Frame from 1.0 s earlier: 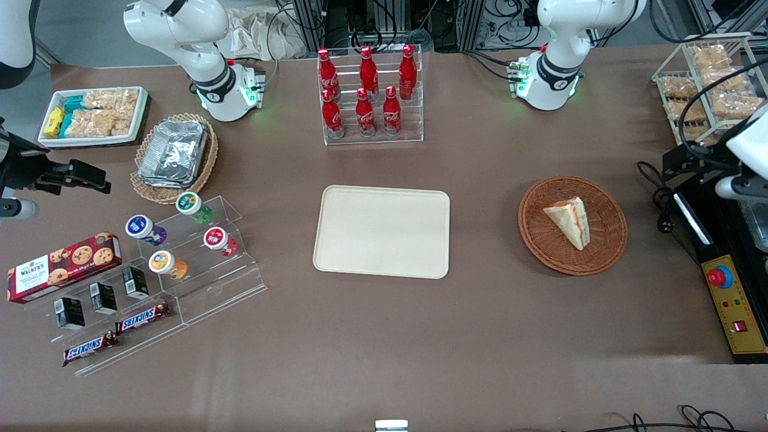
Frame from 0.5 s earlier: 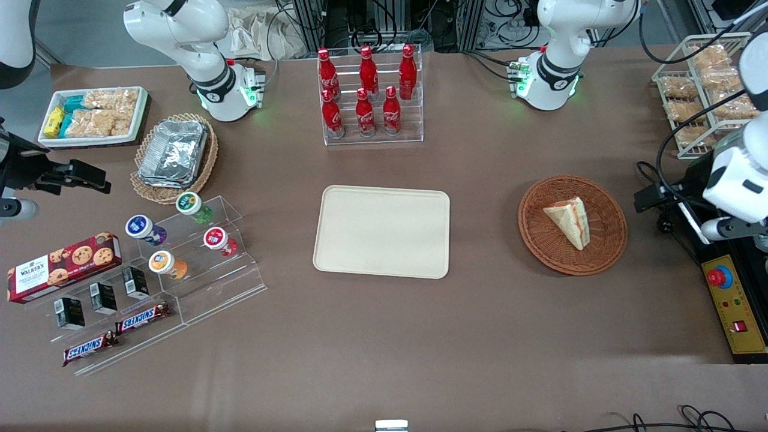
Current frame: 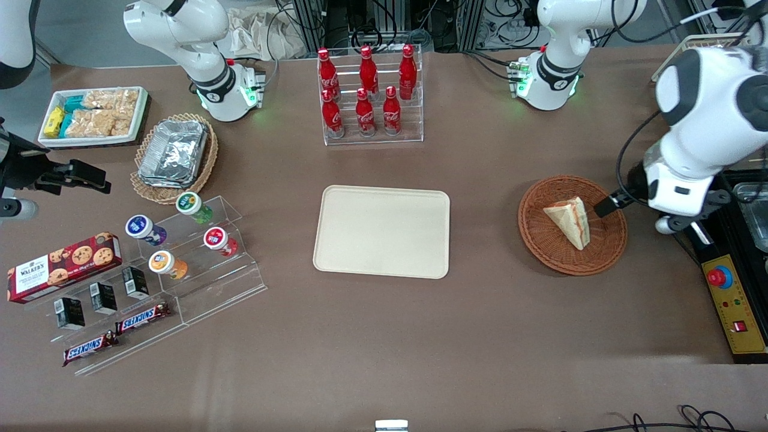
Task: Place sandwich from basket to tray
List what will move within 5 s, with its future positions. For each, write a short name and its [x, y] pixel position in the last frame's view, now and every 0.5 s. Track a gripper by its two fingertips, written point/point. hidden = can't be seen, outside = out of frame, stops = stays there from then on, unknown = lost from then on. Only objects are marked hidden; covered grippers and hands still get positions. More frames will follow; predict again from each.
triangular sandwich: [570, 222] [570, 222] [570, 222] [570, 222] [578, 224] [547, 224] [515, 223] [484, 227] [453, 233] [437, 239] [434, 244]
gripper: [599, 215]/[632, 196] [577, 214]/[602, 194] [563, 220]/[585, 202] [559, 222]/[575, 209] [571, 219]/[578, 213] [610, 200]/[619, 196] [542, 185]/[553, 183] [463, 214]/[472, 212] [440, 216]/[449, 215] [434, 218]/[442, 218] [427, 226]/[443, 225]

